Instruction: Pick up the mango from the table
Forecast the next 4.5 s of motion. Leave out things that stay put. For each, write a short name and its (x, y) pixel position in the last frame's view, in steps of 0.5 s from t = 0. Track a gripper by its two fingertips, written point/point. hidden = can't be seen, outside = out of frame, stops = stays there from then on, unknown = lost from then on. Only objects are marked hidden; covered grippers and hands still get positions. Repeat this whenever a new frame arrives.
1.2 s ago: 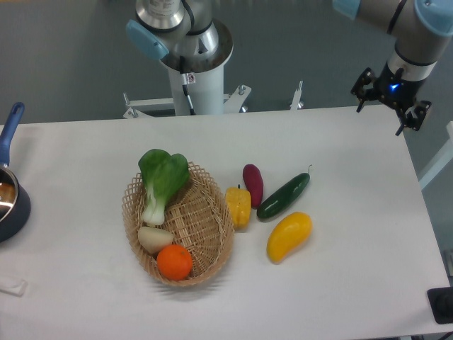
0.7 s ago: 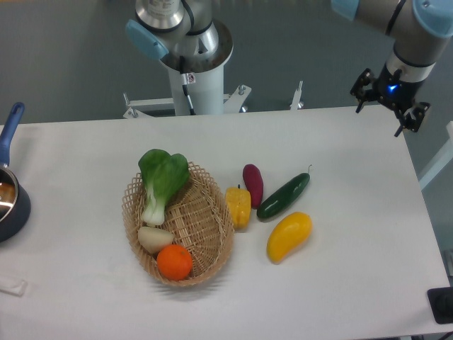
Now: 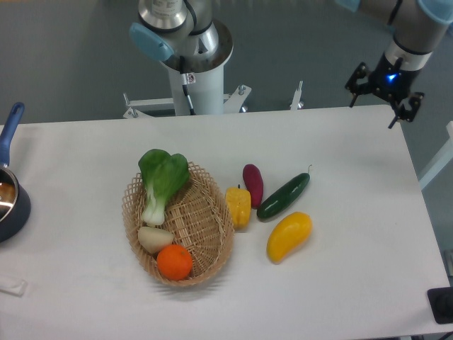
yellow mango: (289, 237) (289, 237) (289, 237) (289, 237) (288, 238) (289, 239) (295, 238) (318, 217) (354, 187) (377, 164)
gripper: (393, 123)/(357, 105) (354, 151)/(317, 136) (340, 203)/(304, 185) (320, 227)/(285, 207) (310, 234)/(277, 215) (307, 240)/(276, 222) (298, 236)/(293, 233) (329, 208)/(323, 205) (361, 181)/(354, 178) (385, 159)/(379, 156)

